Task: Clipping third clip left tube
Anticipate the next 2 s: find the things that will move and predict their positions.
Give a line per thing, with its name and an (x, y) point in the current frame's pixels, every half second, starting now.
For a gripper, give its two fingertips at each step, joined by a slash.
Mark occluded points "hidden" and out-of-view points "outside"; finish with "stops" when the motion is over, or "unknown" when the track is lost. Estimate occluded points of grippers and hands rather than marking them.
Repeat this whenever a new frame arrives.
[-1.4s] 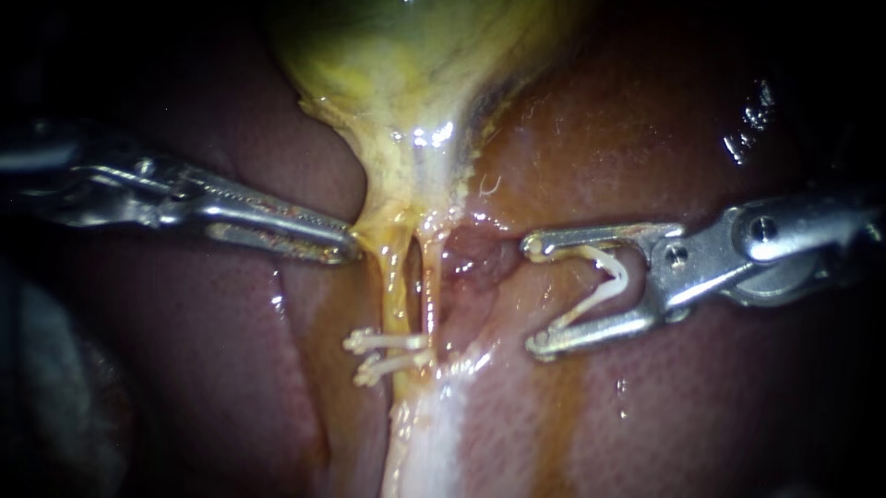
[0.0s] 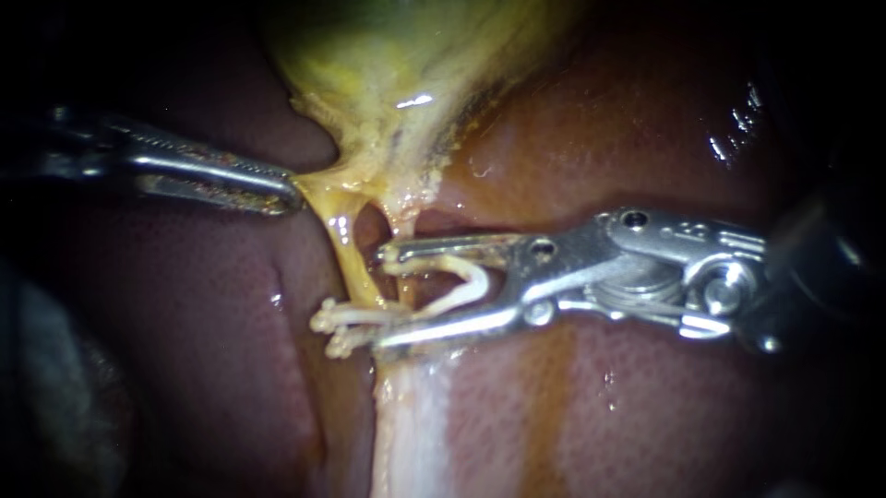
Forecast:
white surgical clip: (440, 292) (421, 287) (385, 281) (351, 275) (339, 255)
right gripper: (379, 256)/(375, 343) (371, 255)/(357, 330) (341, 250)/(321, 323) (303, 246)/(287, 317) (287, 227)/(271, 290)

